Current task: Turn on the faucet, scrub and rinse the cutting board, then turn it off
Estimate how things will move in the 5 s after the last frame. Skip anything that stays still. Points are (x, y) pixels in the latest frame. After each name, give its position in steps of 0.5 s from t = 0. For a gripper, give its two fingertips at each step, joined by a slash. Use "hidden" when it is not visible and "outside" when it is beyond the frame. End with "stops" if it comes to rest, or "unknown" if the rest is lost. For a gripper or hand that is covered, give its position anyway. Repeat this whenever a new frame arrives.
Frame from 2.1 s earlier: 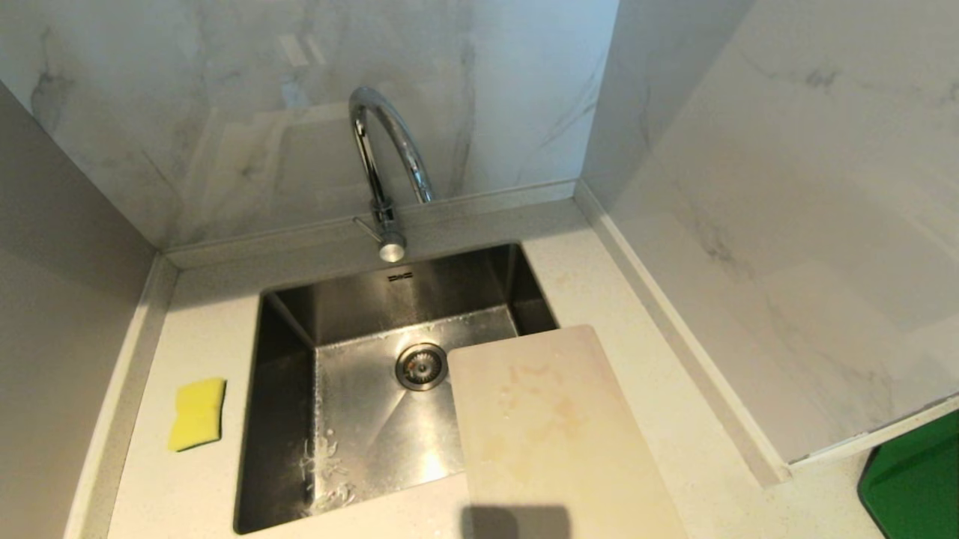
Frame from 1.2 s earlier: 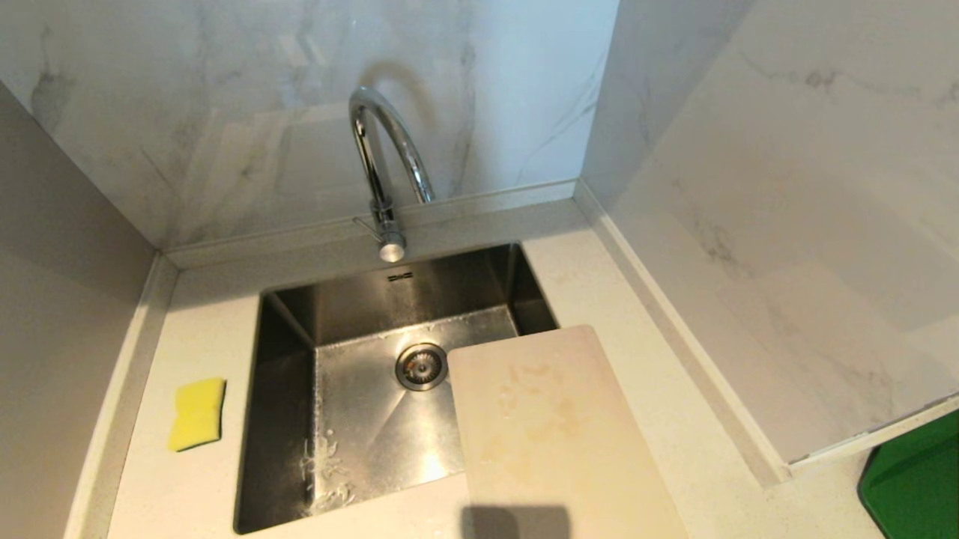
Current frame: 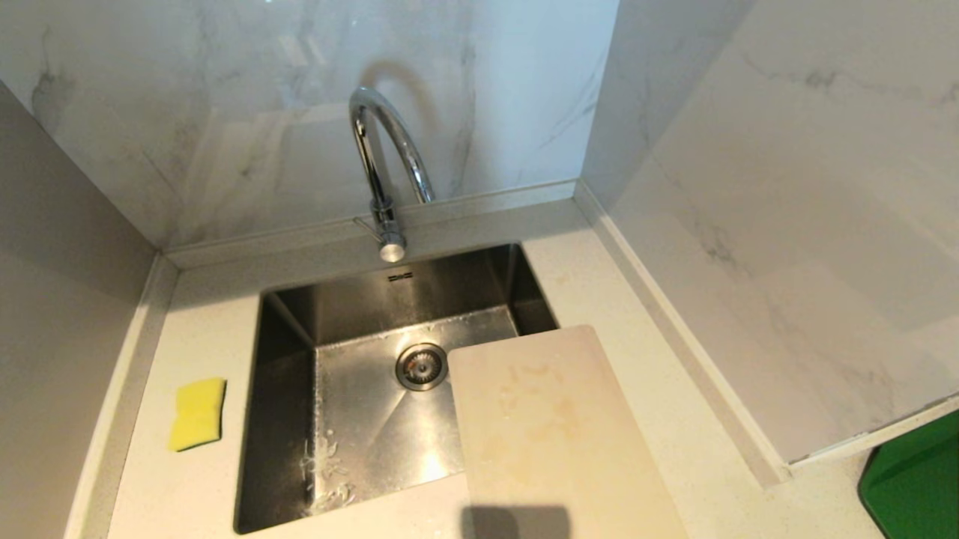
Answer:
robot's left gripper: outside outside (22, 434)/(24, 435) (152, 341)/(153, 341) (255, 278)/(256, 279) (305, 247)/(306, 247) (324, 226)/(324, 226) (333, 233)/(333, 233) (342, 225)/(343, 224) (347, 221)/(347, 221) (353, 218)/(353, 217)

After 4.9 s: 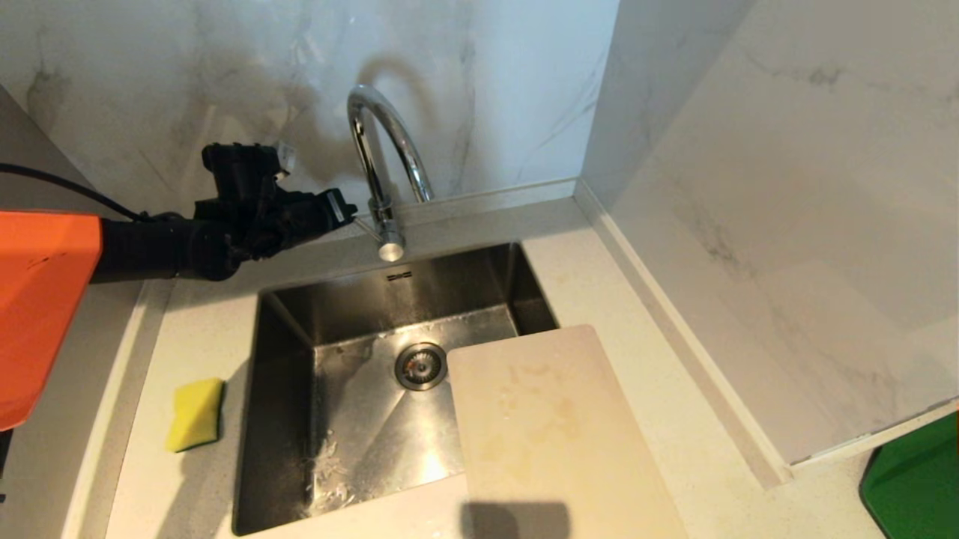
robot's left gripper: (351, 218)/(352, 218) (354, 221)/(355, 221) (355, 226)/(356, 226) (360, 231)/(361, 231) (365, 237)/(365, 236) (354, 234)/(355, 234) (304, 290)/(305, 290) (237, 341)/(239, 341) (180, 407)/(181, 407) (138, 435)/(182, 429) (146, 434)/(207, 422)

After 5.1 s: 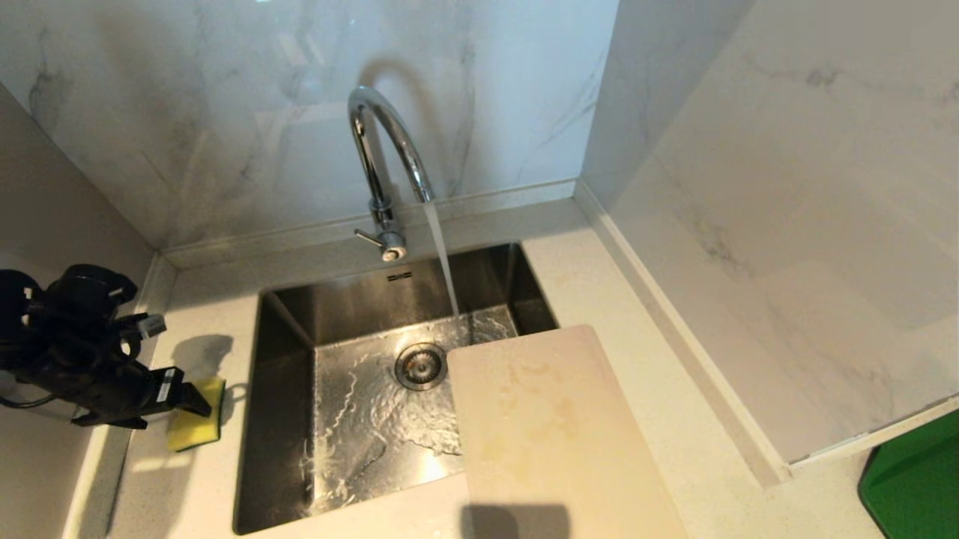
yellow and green sponge: (198, 415) (198, 415) (198, 415) (198, 414) (198, 405) (191, 387) (183, 367) (149, 387) (88, 451) (26, 516) hidden
robot's left gripper: (149, 431)/(210, 418) (158, 424)/(222, 410) (170, 427)/(233, 412) (185, 426)/(226, 416) (205, 417)/(207, 416) (199, 392)/(202, 392) (195, 365)/(198, 365) (161, 361)/(163, 362) (91, 449)/(94, 450) outside outside

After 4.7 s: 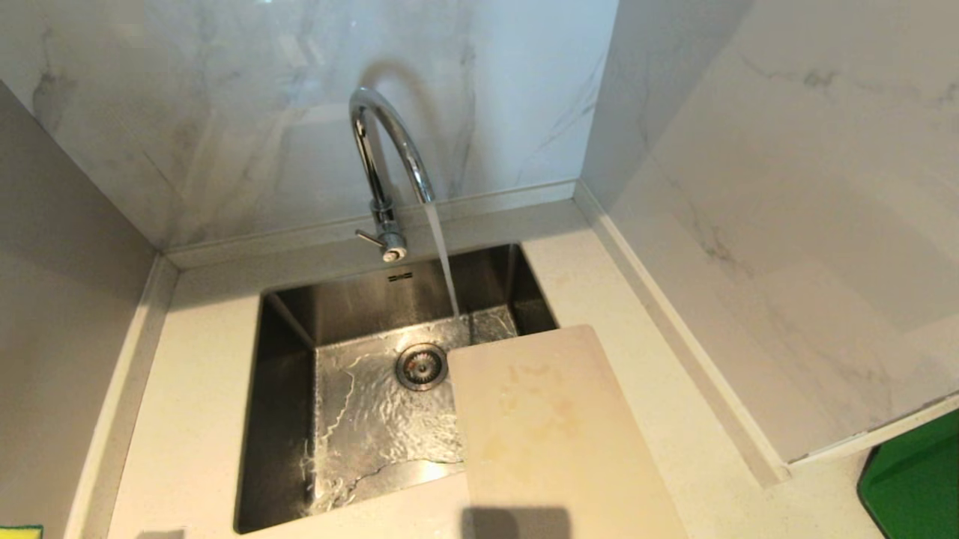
chrome faucet handle: (387, 246) (387, 246) (387, 246) (387, 246) (387, 246) (387, 246) (387, 246) (387, 246) (387, 244) (393, 222) (403, 192)
beige cutting board: (557, 457) (557, 457) (557, 457) (557, 457) (557, 457) (557, 457) (557, 457) (557, 457) (557, 455) (557, 426) (555, 375)

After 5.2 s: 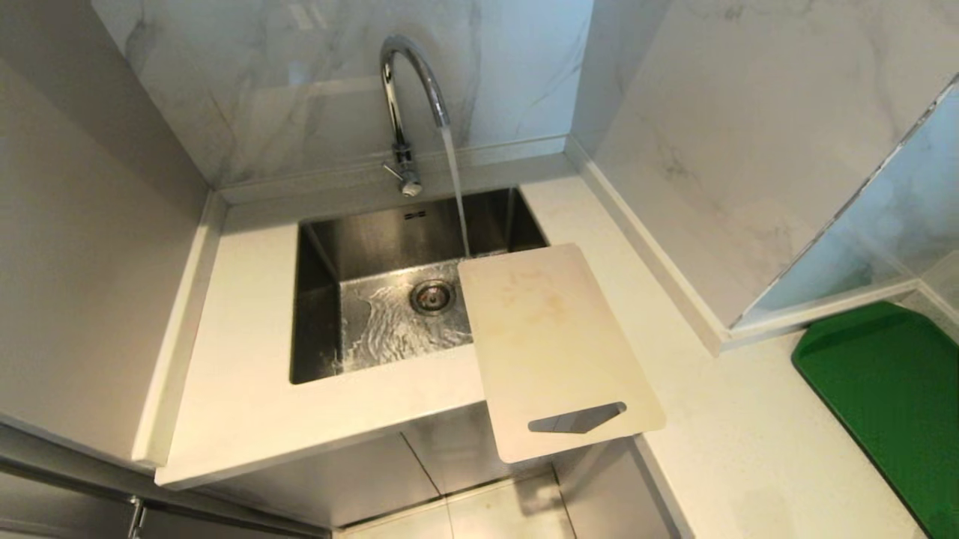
robot's right gripper: outside outside outside outside outside (783, 519)/(785, 522) (715, 497)/(717, 500) (643, 452)/(671, 511) (619, 443)/(658, 519) (604, 440)/(645, 520) (591, 426)/(630, 503)

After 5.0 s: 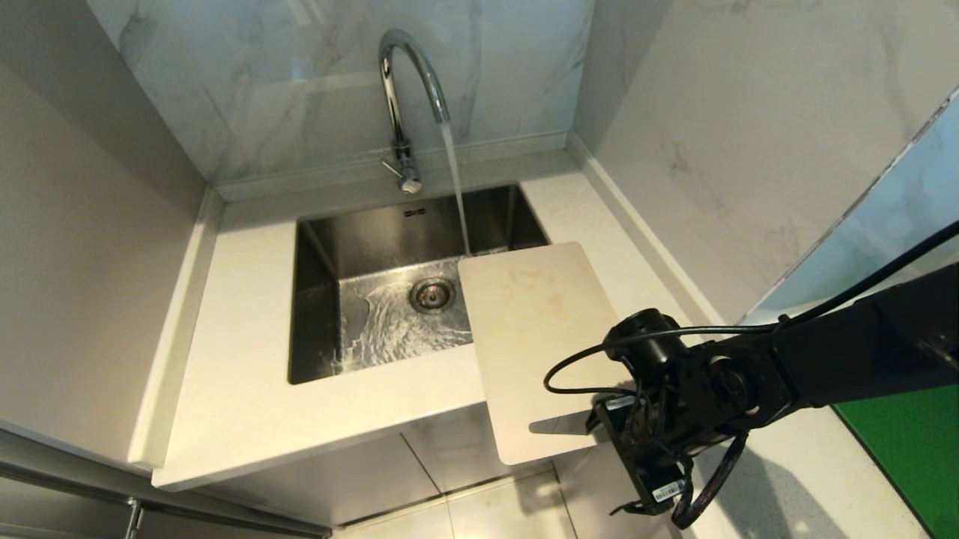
beige cutting board: (553, 353) (553, 353) (553, 353) (553, 353) (553, 353) (553, 352) (553, 352) (555, 356) (556, 361) (558, 352) (570, 339)
robot's right gripper: (591, 426)/(630, 503) (586, 427)/(625, 502) (582, 423)/(620, 497) (579, 423)/(615, 495) (576, 424)/(611, 494) (577, 429)/(613, 496) (580, 435)/(617, 503) (588, 446)/(610, 485) (592, 453)/(598, 464) (596, 435)/(603, 447) (609, 412)/(616, 424)

